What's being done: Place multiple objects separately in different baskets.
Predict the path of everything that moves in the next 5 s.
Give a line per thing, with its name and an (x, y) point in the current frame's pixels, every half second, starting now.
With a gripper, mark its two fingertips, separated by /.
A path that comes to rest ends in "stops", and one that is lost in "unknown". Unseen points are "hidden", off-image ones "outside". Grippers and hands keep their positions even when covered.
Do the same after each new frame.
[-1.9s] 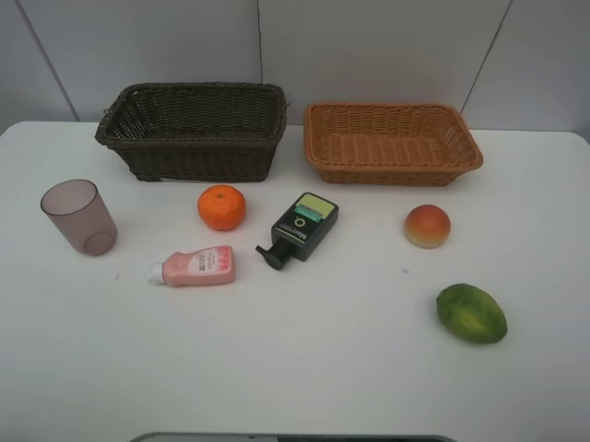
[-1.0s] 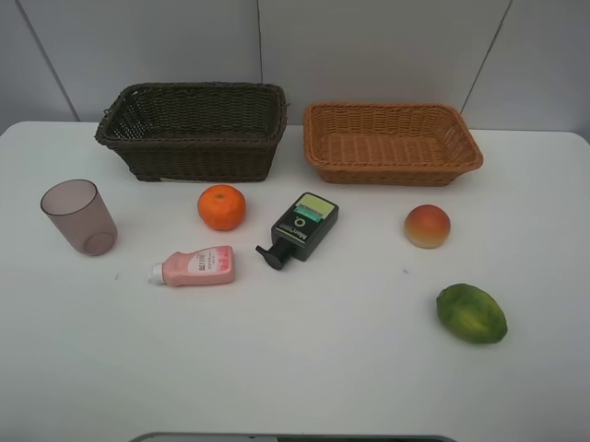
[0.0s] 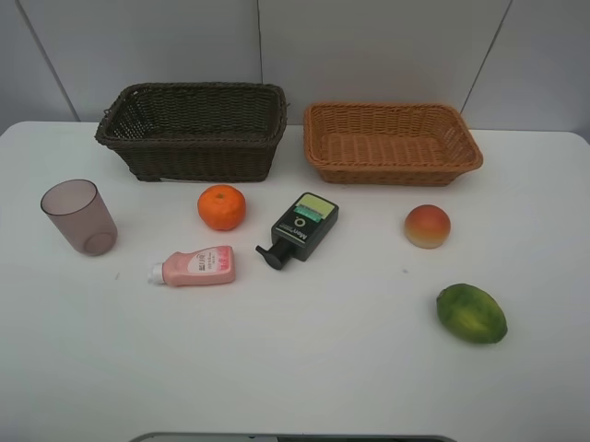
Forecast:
red-yellow peach: (428, 227) (428, 227) (428, 227) (428, 227) (428, 227) (428, 227) (428, 227) (429, 227) (430, 227) (437, 211) (440, 170)
black robot gripper: outside outside outside (431, 189)/(495, 197) (409, 205)/(468, 215) (401, 218)/(458, 229) (398, 229)/(454, 238) (401, 233)/(450, 240) (404, 233)/(448, 239) (411, 219)/(456, 224) (414, 182)/(461, 182)

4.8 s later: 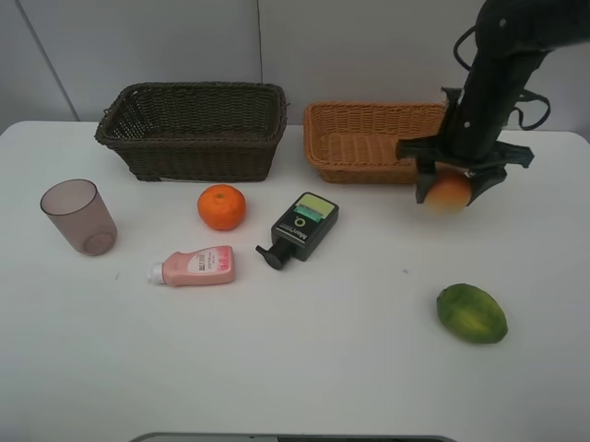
red-yellow peach: (446, 191) (428, 127) (409, 119) (398, 135) (392, 142) stops
black robot gripper: (419, 202)/(466, 204) (403, 140)/(451, 135) (387, 129)/(428, 124) (379, 144)/(416, 139) (372, 146)/(415, 140) (373, 138)/(428, 131) (394, 173)/(447, 164) (424, 241)/(468, 227) (454, 309)/(490, 291) (449, 330)/(487, 302) (444, 345)/(486, 310)

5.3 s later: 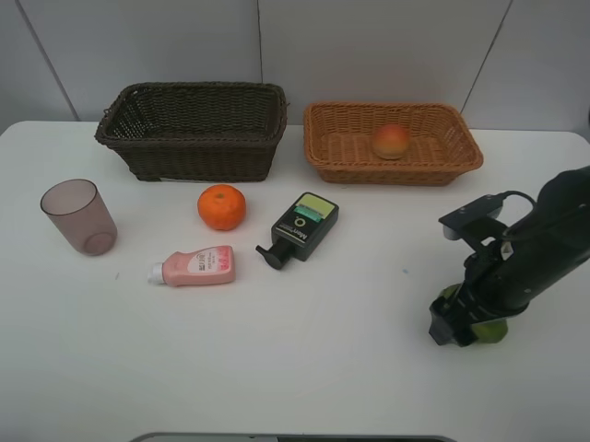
green mango: (472, 314) (472, 314) (472, 314) (472, 307) (462, 275) (435, 205) (408, 134) (380, 124) (356, 121) (344, 131) (333, 139)
black robot gripper: (440, 343)/(485, 308) (446, 339)/(480, 309) (446, 339)/(479, 309) (445, 332)/(480, 303) (435, 298)/(474, 272) (407, 224)/(454, 205) (378, 149)/(433, 138) (354, 136)/(401, 128) (332, 132)/(374, 126) (321, 135)/(365, 131) (316, 125)/(364, 125)

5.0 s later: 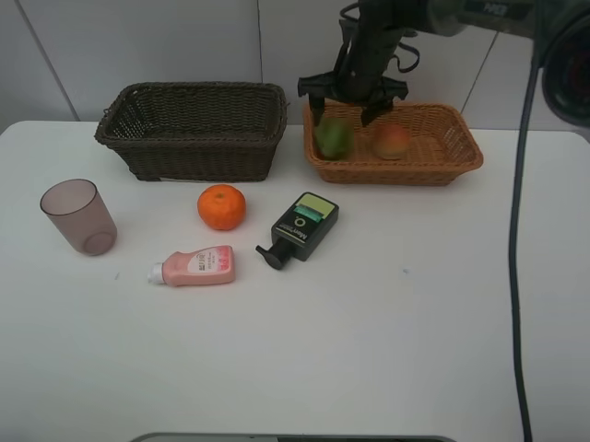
black robot gripper: (316, 125)/(364, 125) (301, 126)/(357, 129) (266, 115)/(340, 126) (276, 157)/(347, 168) (285, 188)/(352, 205) (278, 203)/(341, 225) (274, 208)/(333, 233) (273, 214)/(329, 238) (276, 223)/(330, 245) (279, 225)/(328, 244) (278, 224)/(323, 239)

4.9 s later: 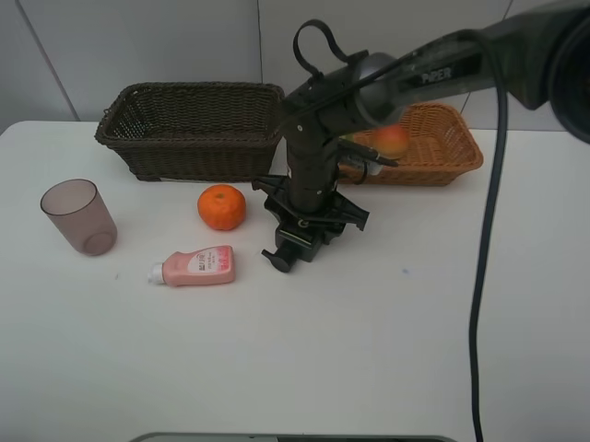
black pump bottle: (302, 230) (291, 218) (279, 206) (272, 173) (266, 133) (260, 93) (222, 78) (207, 82) (214, 95) (218, 102) (206, 122)
black robot gripper: (281, 226)/(325, 243) (267, 217)/(313, 228) (253, 208)/(302, 213) (251, 182)/(290, 178) (253, 150)/(280, 136) (255, 117)/(269, 95) (219, 114)/(231, 87) (202, 121)/(215, 93) (205, 131)/(220, 103) (215, 136)/(211, 105) (214, 119)/(200, 94)

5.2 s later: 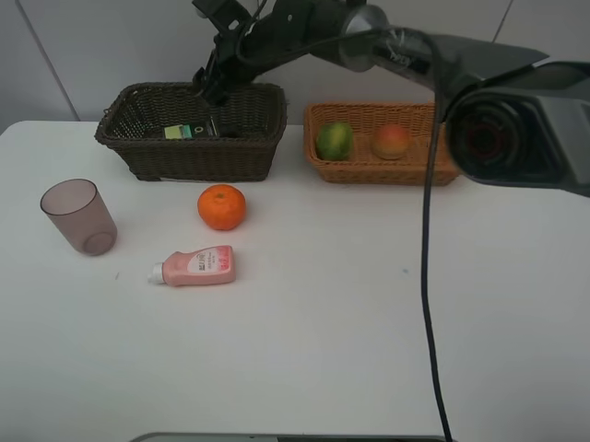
black robot gripper: (210, 108)/(196, 88) (220, 94)/(243, 84) (288, 106)/(330, 98) (325, 113)/(379, 106) outside outside outside outside outside outside outside

